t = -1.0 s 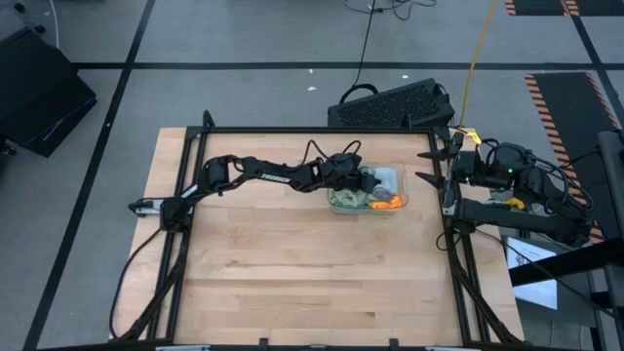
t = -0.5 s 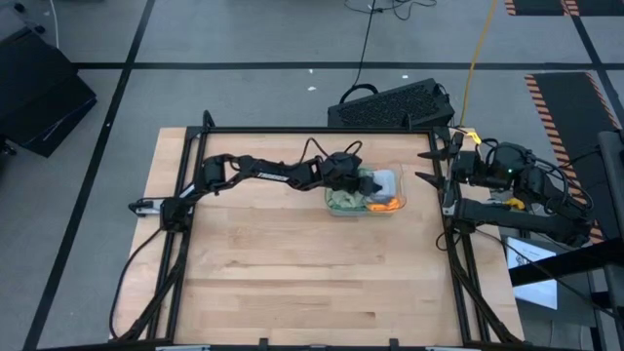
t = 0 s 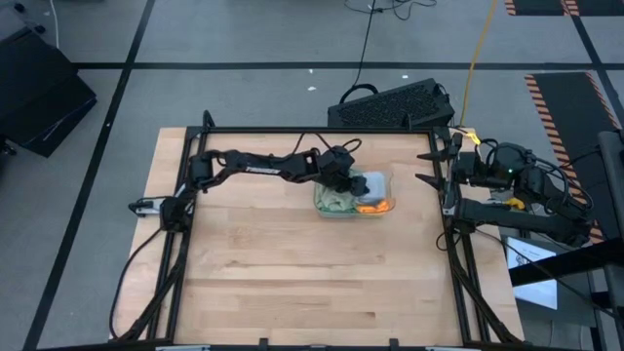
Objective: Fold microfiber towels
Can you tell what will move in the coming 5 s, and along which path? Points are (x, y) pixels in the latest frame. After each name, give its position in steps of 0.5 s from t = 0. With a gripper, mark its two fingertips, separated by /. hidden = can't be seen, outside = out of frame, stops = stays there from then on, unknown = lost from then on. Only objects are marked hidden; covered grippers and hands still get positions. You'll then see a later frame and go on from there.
robot's left gripper: (356, 187)/(368, 191) (343, 184)/(355, 189) (322, 172)/(329, 182) (307, 192)/(308, 195) (305, 199)/(306, 201) (306, 202)/(307, 204) (306, 203)/(307, 205) (286, 202)/(286, 204) (281, 193)/(282, 195) (283, 190)/(283, 191) (274, 195)/(274, 197)
robot's right gripper: (413, 174)/(416, 158) (413, 174)/(416, 158) (410, 176)/(412, 162) (369, 172)/(369, 172) (351, 173)/(351, 173) (344, 177)/(344, 177) (355, 187)/(355, 187) (370, 199)/(370, 199) (376, 205)/(376, 205) (383, 207)/(383, 207) (386, 207)/(386, 207)

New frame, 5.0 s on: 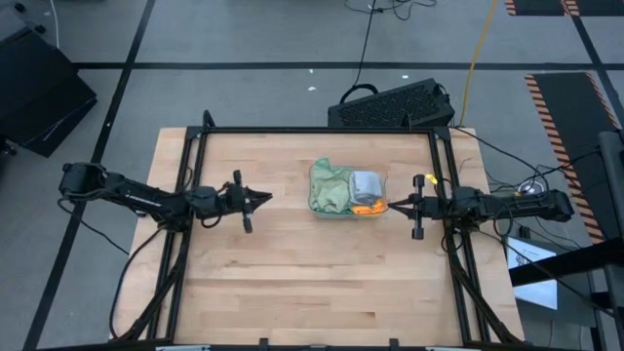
robot's left gripper: (274, 195)/(274, 197) (262, 195)/(263, 197) (261, 201)/(261, 203) (255, 208)/(255, 210) (247, 212)/(246, 214) stops

